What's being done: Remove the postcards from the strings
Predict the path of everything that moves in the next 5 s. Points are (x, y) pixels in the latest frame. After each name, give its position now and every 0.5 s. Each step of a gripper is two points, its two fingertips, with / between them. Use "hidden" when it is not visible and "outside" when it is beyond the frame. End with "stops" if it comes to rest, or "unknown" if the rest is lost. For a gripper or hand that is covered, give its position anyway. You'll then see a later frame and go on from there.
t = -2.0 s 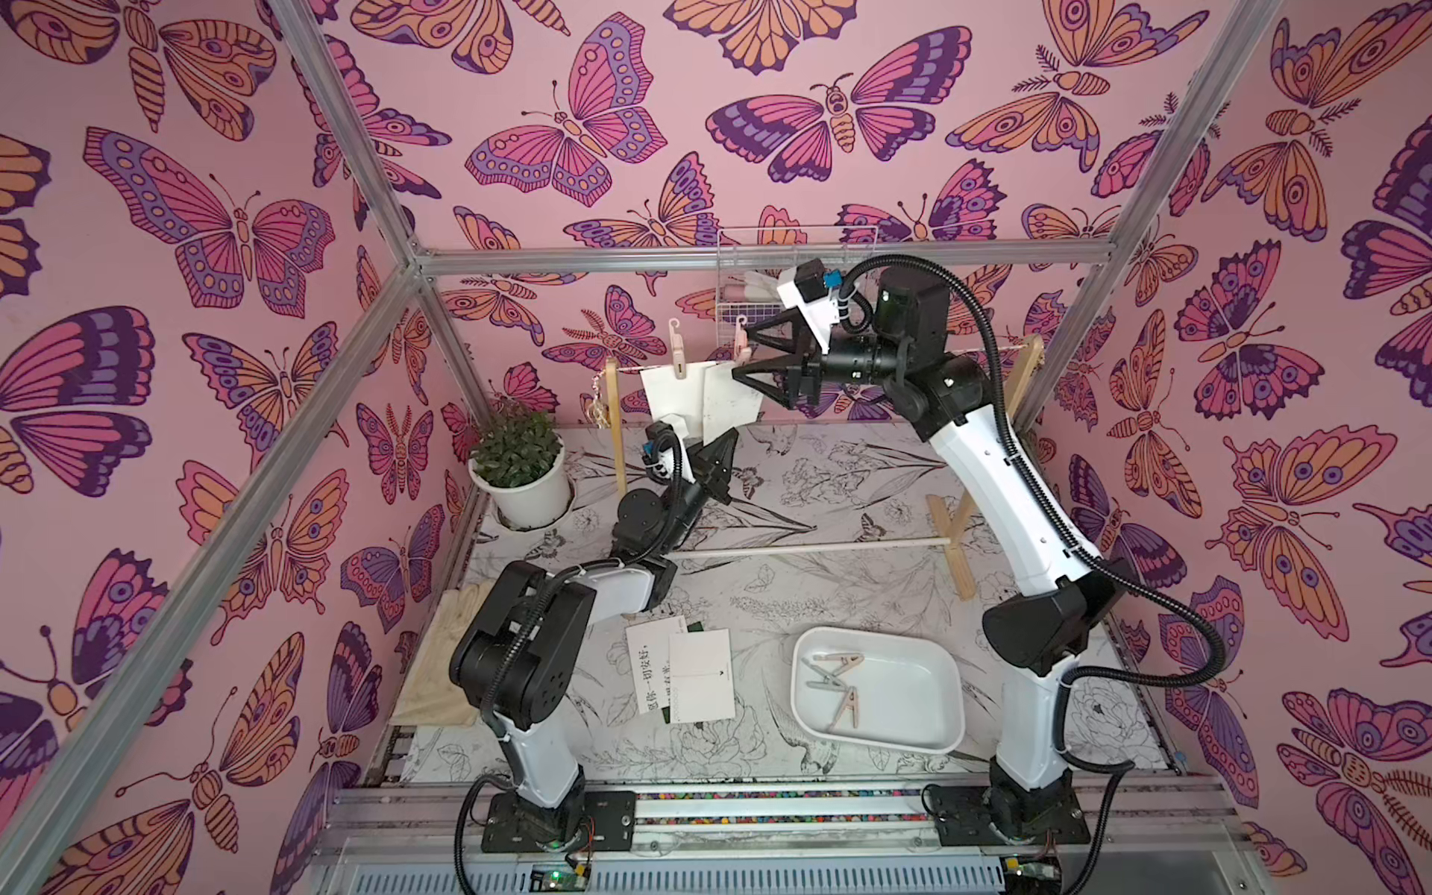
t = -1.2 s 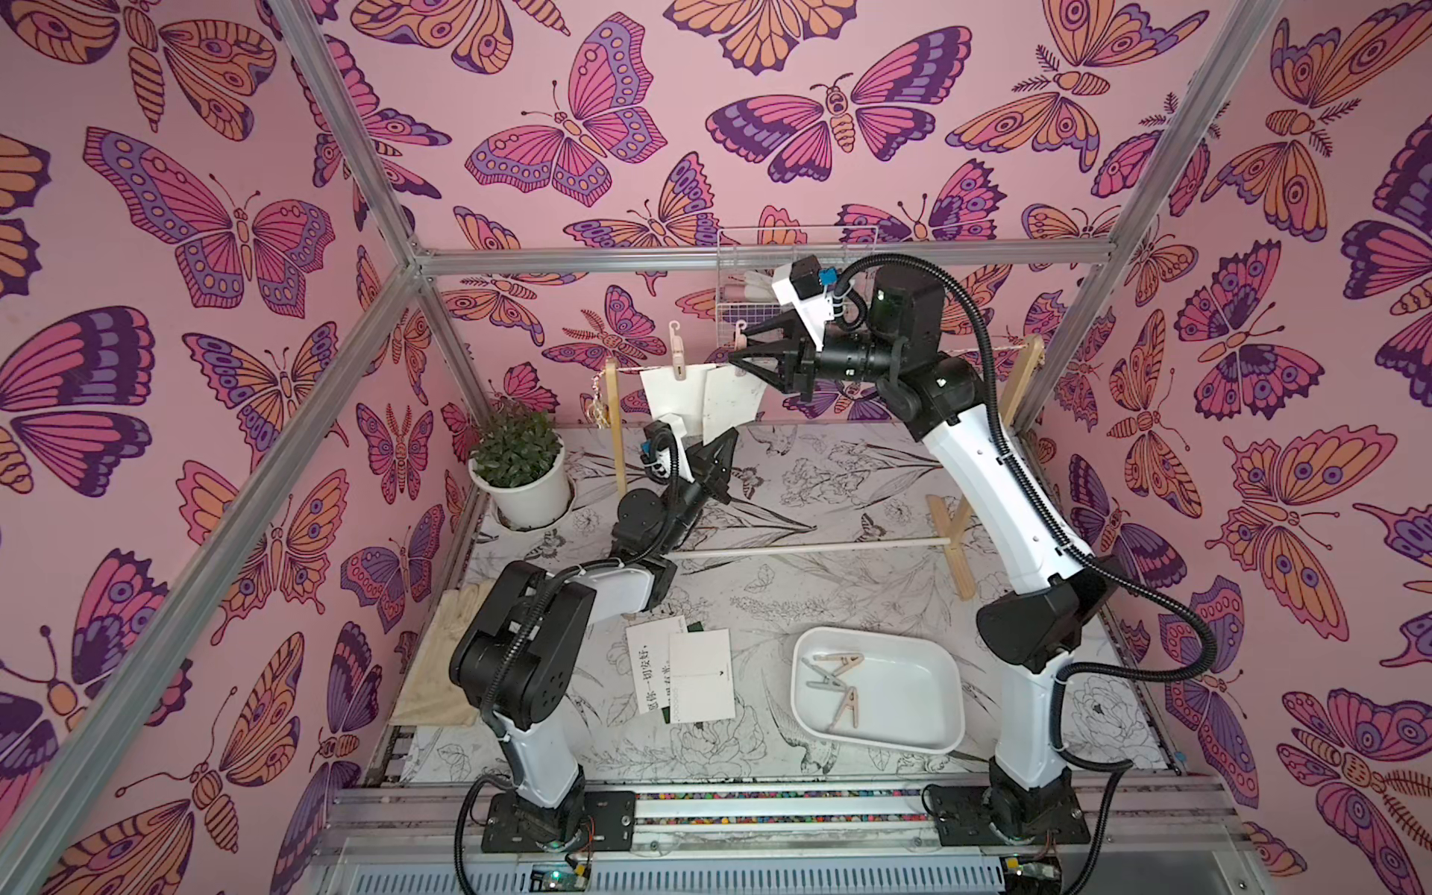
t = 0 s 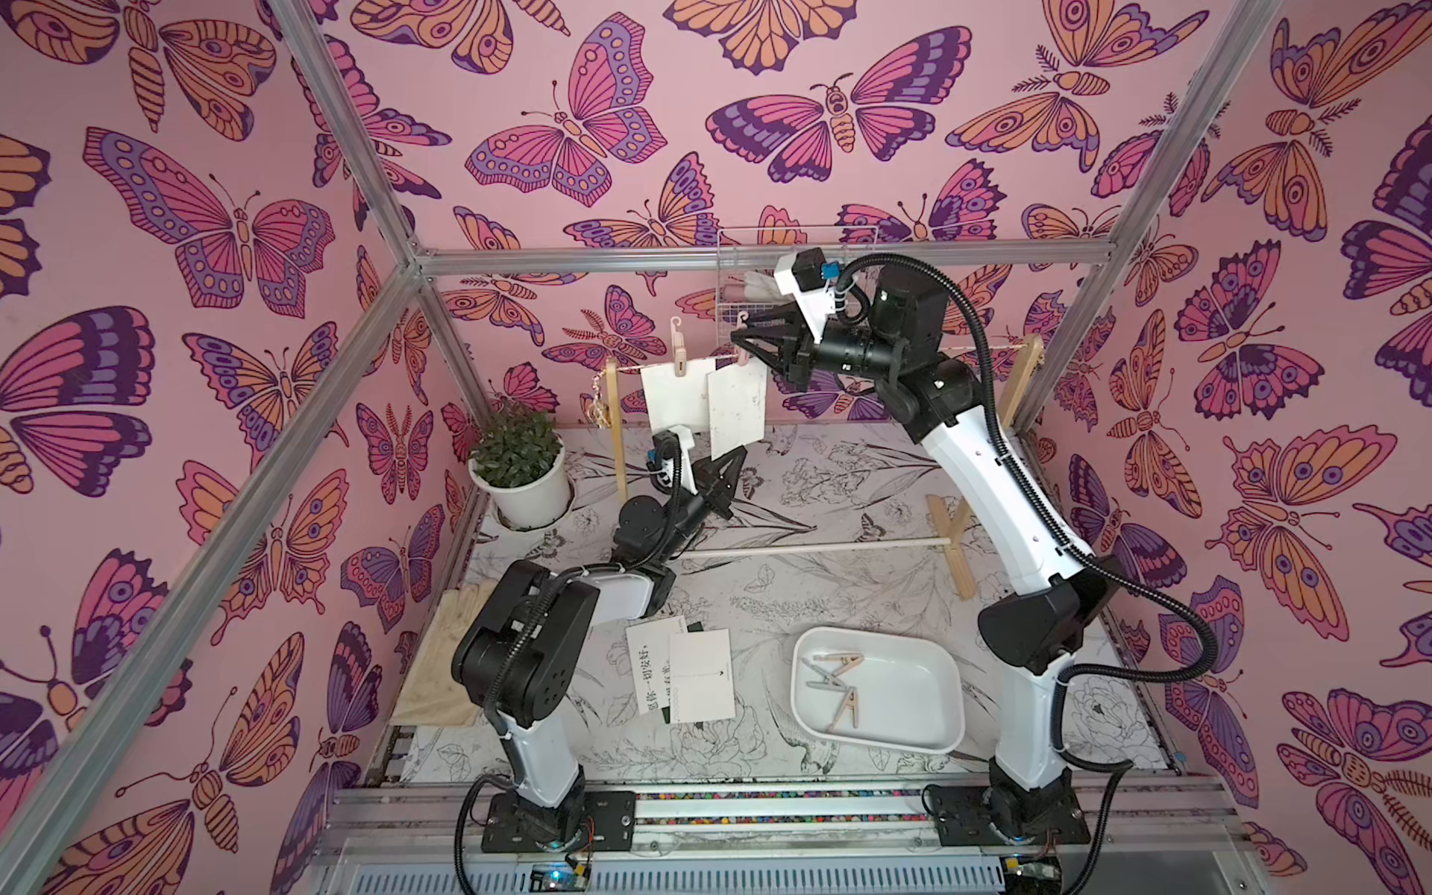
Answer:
cream postcard: (736, 409) (741, 427) (743, 434) (732, 465) (706, 534) (706, 616) (718, 653) (728, 681) stops
pink clothespin: (741, 342) (743, 331) (747, 378) stops
left gripper: (743, 445)/(747, 450) (745, 468)/(750, 472) (745, 474)/(750, 479) (738, 510)/(743, 515) (716, 581)/(721, 586) (710, 660)/(714, 667) (717, 664)/(722, 673) (728, 648)/(734, 658) (747, 597)/(756, 604) stops
right gripper: (741, 327)/(729, 338) (741, 313)/(729, 324) (745, 298)/(732, 313) (792, 360)/(779, 396) (793, 397)/(779, 424) (791, 411)/(775, 431) (770, 397)/(753, 421) (753, 381)/(734, 407) (749, 357)/(729, 386) (747, 371)/(725, 398) (749, 371)/(728, 393)

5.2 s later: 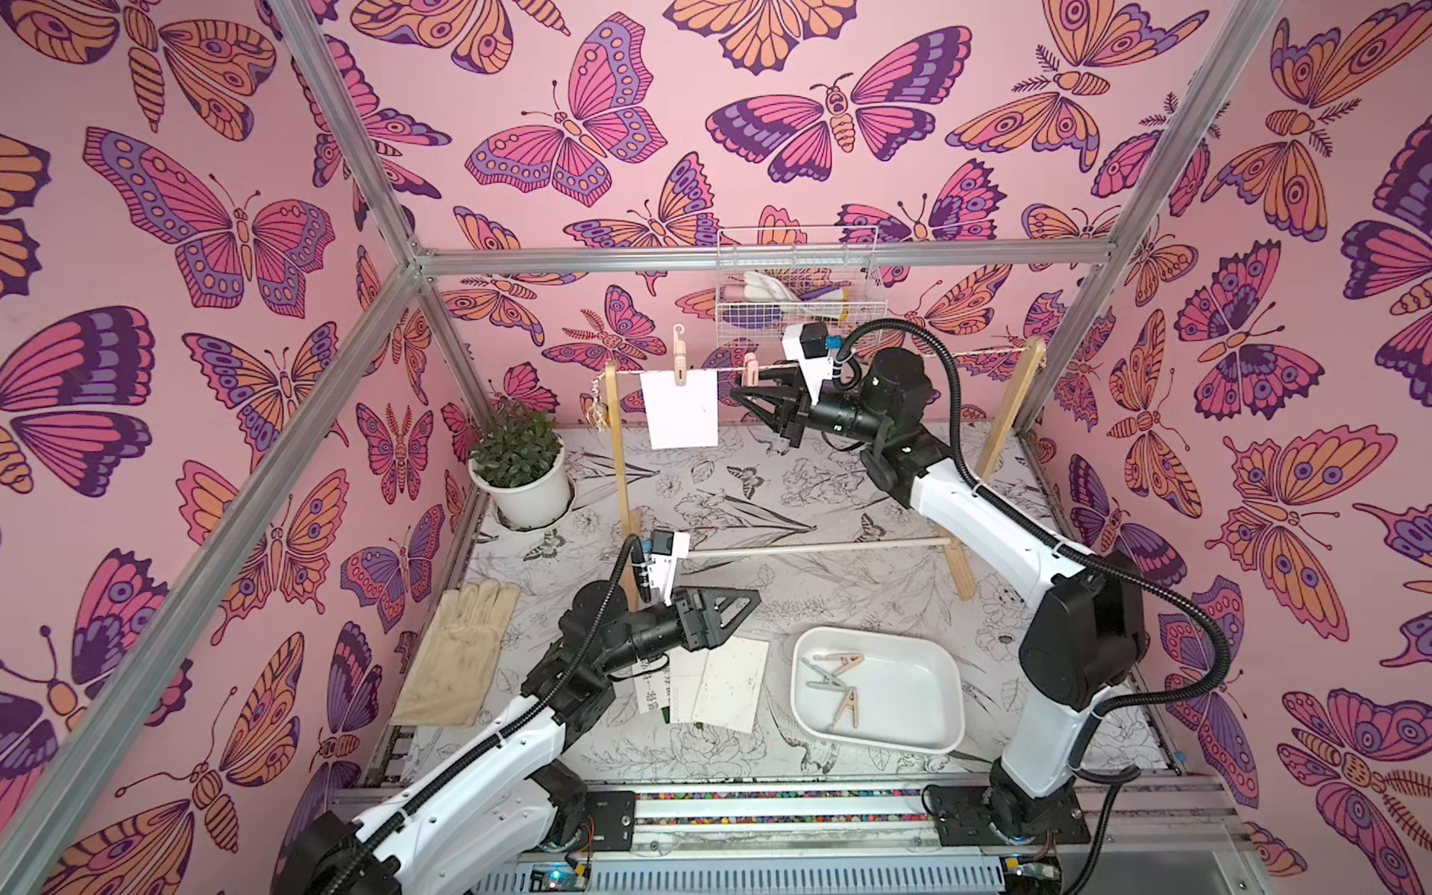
pink clothespin: (750, 374) (750, 385) (759, 405) (807, 528) (834, 640) (818, 705) stops
left gripper: (750, 588)/(761, 597) (750, 588)/(761, 597) (747, 586)/(761, 593) (682, 534)/(717, 539) (645, 495)/(692, 499) (648, 478)/(694, 483) (656, 463)/(700, 472) (651, 443)/(703, 452) (647, 425)/(698, 439) (662, 430)/(707, 441) (682, 432)/(694, 436)
right gripper: (750, 371)/(729, 392) (750, 385)/(729, 403) (756, 407)/(741, 421) (806, 533)/(792, 545) (844, 630)/(829, 643) (843, 611)/(826, 635) (803, 510)/(792, 550) (750, 378)/(736, 416) (734, 356)/(723, 387) (738, 333)/(725, 365) (716, 318)/(703, 345)

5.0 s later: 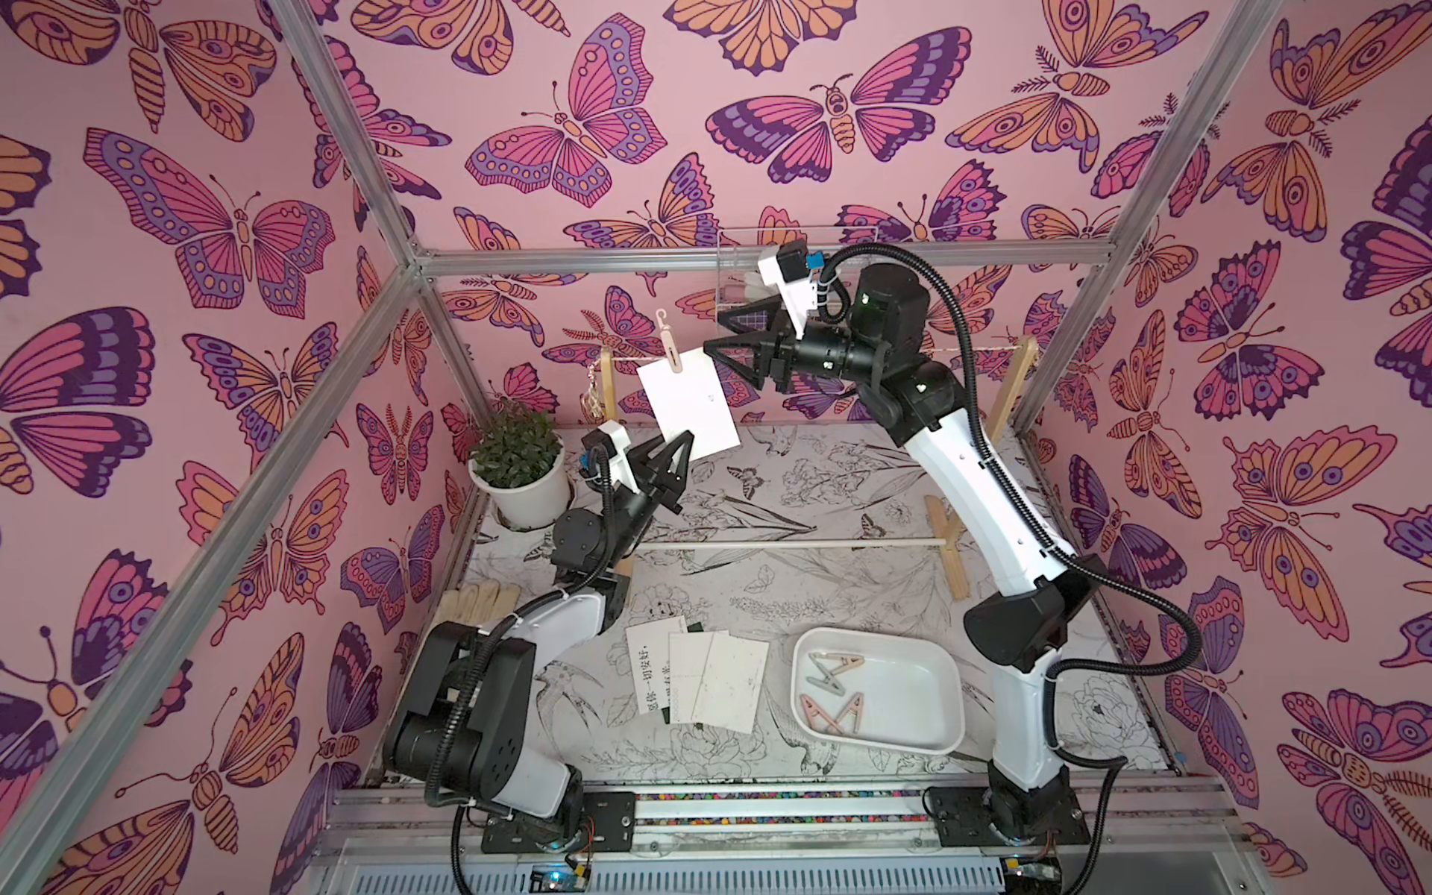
right gripper: (716, 318)/(703, 345) (706, 322)/(691, 350) (687, 330)/(673, 365) (668, 335)/(655, 373) (666, 332)/(652, 370) (667, 332)/(653, 368) (672, 330)/(658, 369) (675, 317)/(659, 359) (669, 324)/(654, 366) stops

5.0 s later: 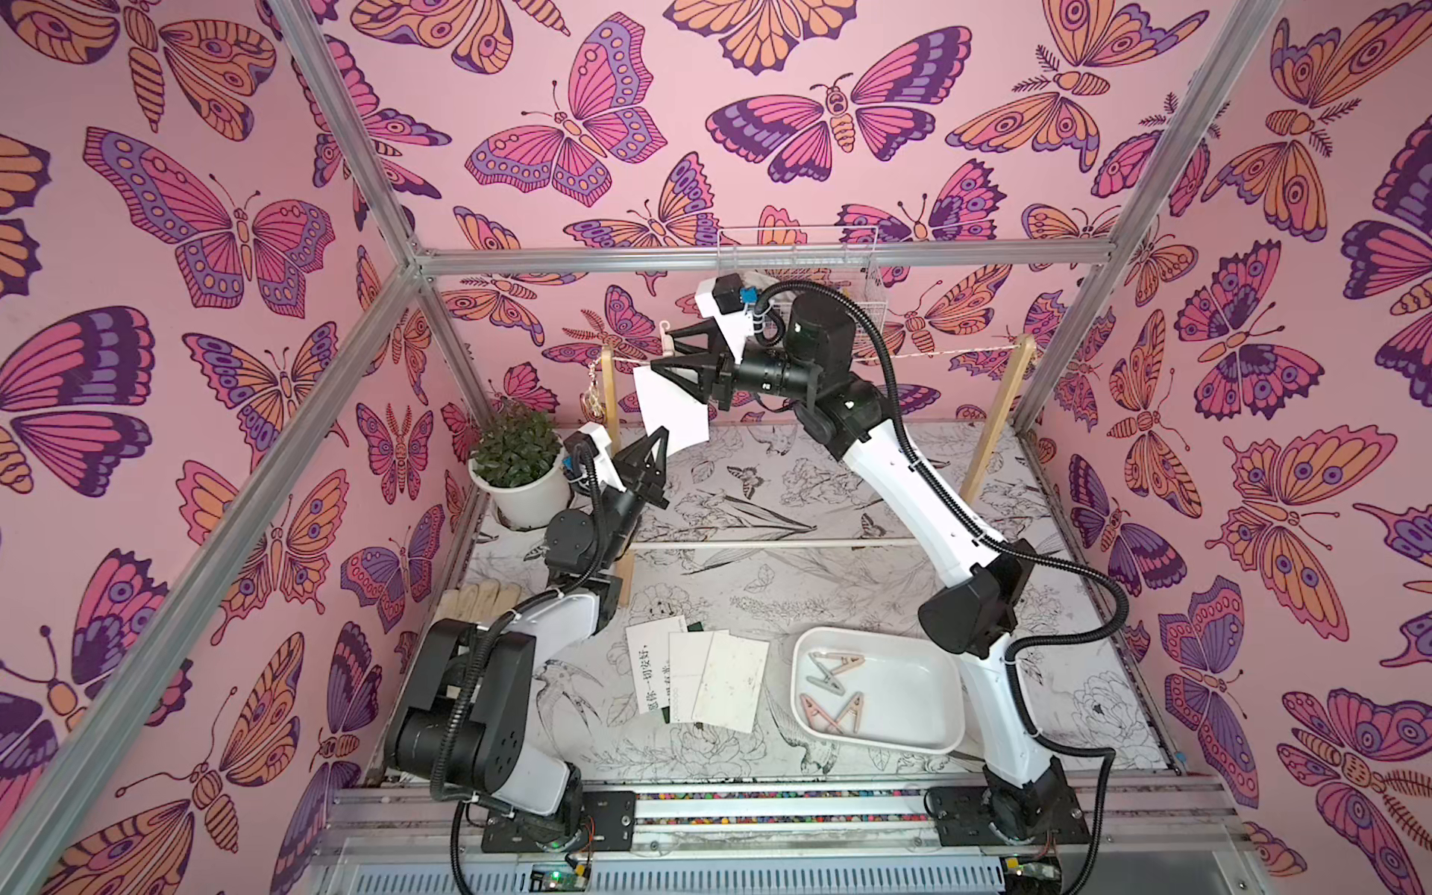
white postcard: (673, 407) (673, 408) (674, 413) (684, 433) (699, 445) (704, 460) (705, 513) (703, 633) (694, 703) (689, 715) (689, 716)
beige clothespin: (667, 349) (667, 351) (667, 353) (667, 346) (669, 341) (679, 339) (768, 420) (847, 567) (858, 666) (850, 684) (839, 673)
left gripper: (662, 427)/(669, 432) (662, 428)/(669, 432) (665, 433)/(670, 438) (675, 455)/(681, 460) (690, 467)/(697, 472) (694, 481)/(700, 485) (692, 530)/(699, 535) (688, 638)/(694, 644) (679, 677)/(694, 694) (660, 615)/(684, 634) (619, 547)/(639, 550)
right gripper: (667, 333)/(649, 365) (667, 338)/(651, 358) (667, 337)/(651, 353) (667, 324)/(651, 340) (669, 317)/(653, 333) (679, 315)/(664, 331) (769, 396)/(753, 412) (850, 544)/(833, 555) (864, 639)/(846, 651) (872, 623)/(851, 630) (909, 567)/(888, 565)

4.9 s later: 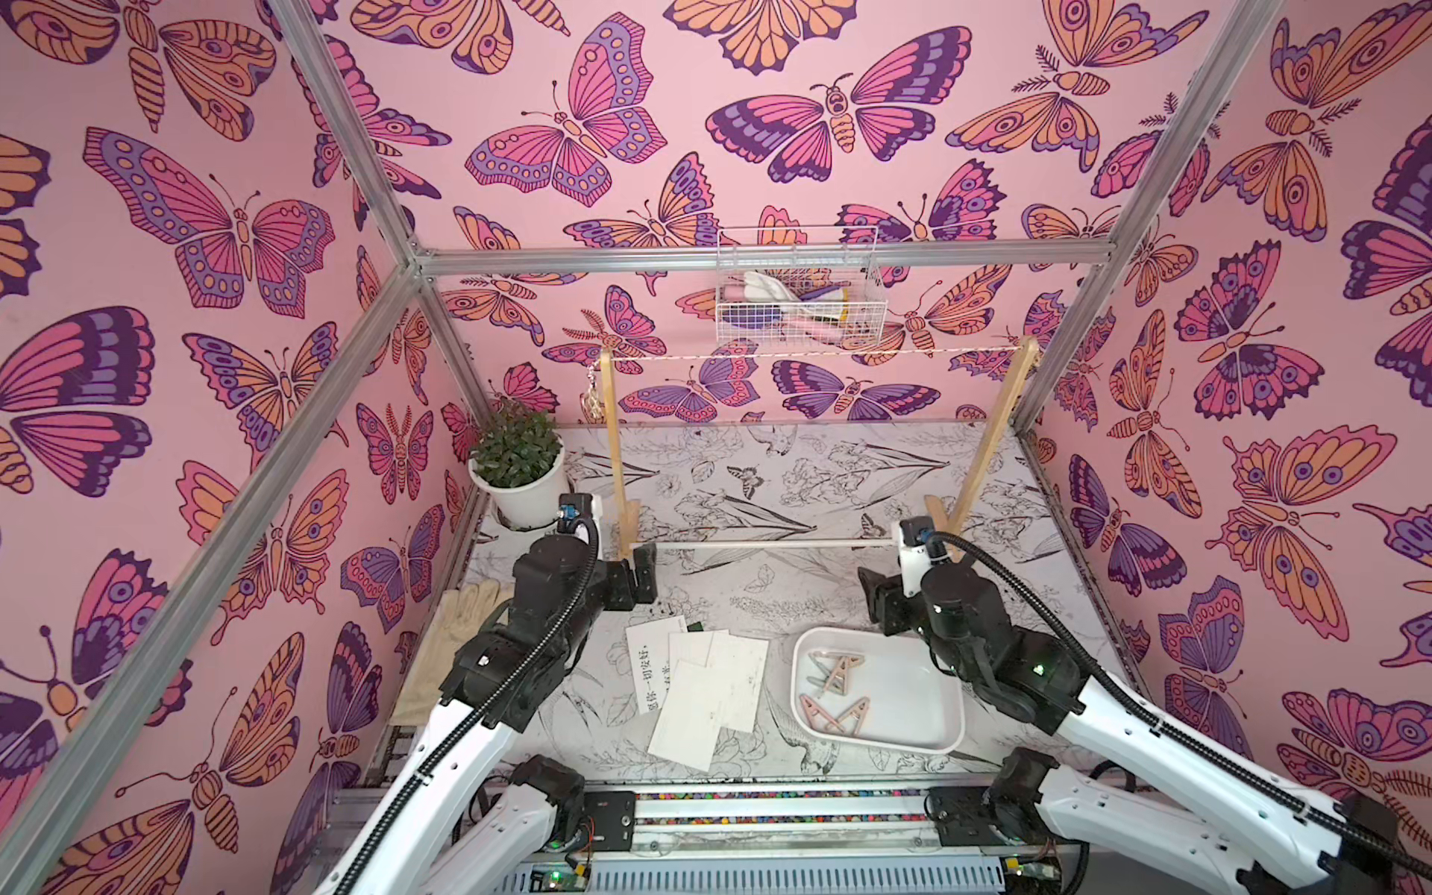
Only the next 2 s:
left gripper: (635, 548)/(656, 550) (573, 544)/(595, 550) (588, 524)/(613, 528) (595, 549)/(622, 553) (595, 550)/(622, 555)
right gripper: (882, 573)/(859, 568) (984, 550)/(967, 557) (969, 557)/(946, 564) (968, 542)/(945, 542) (962, 546)/(935, 544)

